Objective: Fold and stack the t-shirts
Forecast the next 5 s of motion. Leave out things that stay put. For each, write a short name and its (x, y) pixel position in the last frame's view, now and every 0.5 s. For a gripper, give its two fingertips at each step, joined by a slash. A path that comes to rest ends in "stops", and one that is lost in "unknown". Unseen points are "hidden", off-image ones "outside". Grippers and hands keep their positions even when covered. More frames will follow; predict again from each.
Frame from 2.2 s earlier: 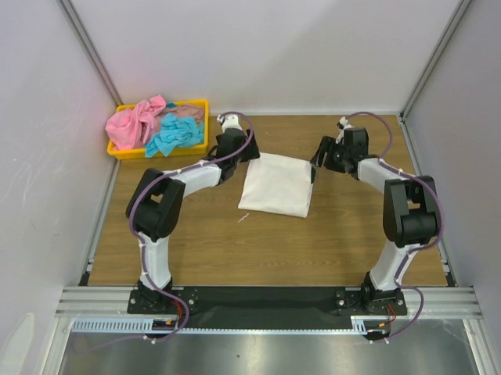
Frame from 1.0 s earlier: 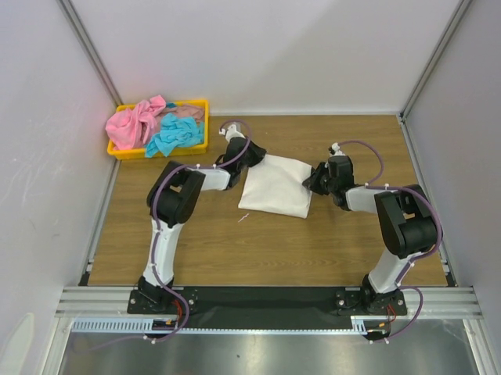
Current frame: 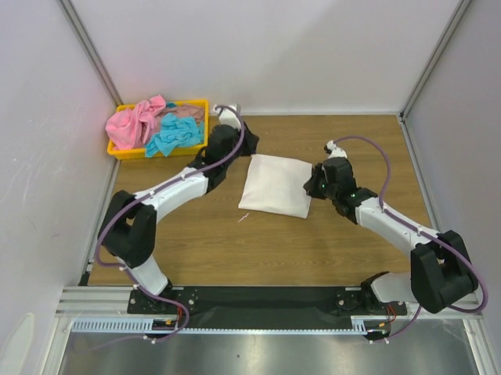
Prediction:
folded white t-shirt: (277, 185) (277, 187) (277, 187) (277, 187) (277, 187) (270, 194) (244, 204) (211, 214) (175, 227) (152, 232) (143, 233)
robot's left gripper: (255, 138)/(258, 138) (254, 174)/(256, 174) (241, 173)/(263, 175) (243, 180)/(264, 182) (255, 178)/(263, 178) (251, 189)/(251, 189) (215, 210)/(215, 210) (188, 209)/(188, 209) (150, 220)/(150, 220) (127, 233)/(127, 233) (112, 226)/(124, 234)
robot's right gripper: (305, 185)/(305, 185) (307, 206)/(307, 206) (310, 198)/(310, 198) (329, 186)/(329, 186) (331, 187)/(331, 187) (333, 186)/(333, 186) (335, 185)/(335, 185) (344, 191)/(344, 191) (352, 192)/(352, 192) stops

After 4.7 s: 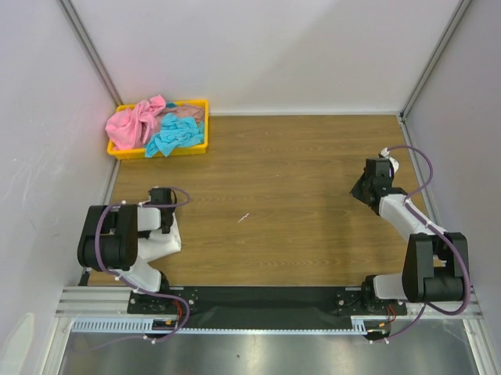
folded white t-shirt: (143, 233) (143, 233) (143, 233) (141, 233) (139, 233) (134, 235) (128, 238) stops
robot's left gripper: (120, 232)/(120, 232) (99, 208)/(124, 212) (137, 190)/(163, 179) (179, 204)/(203, 198) (179, 223)/(202, 212) (167, 233)/(188, 217) (158, 247)/(180, 230) (163, 206)/(186, 192) (155, 155)/(182, 147) (153, 164)/(180, 157) (152, 181)/(177, 173)
robot's right gripper: (356, 192)/(356, 192) (355, 190)/(355, 190) (358, 184)/(358, 184) (353, 186)/(353, 186) (351, 189)/(352, 189) (350, 188)/(350, 188) (344, 190)/(345, 190) (340, 182)/(350, 187) (349, 139)/(373, 150) (354, 147)/(380, 155) (363, 173)/(389, 183)

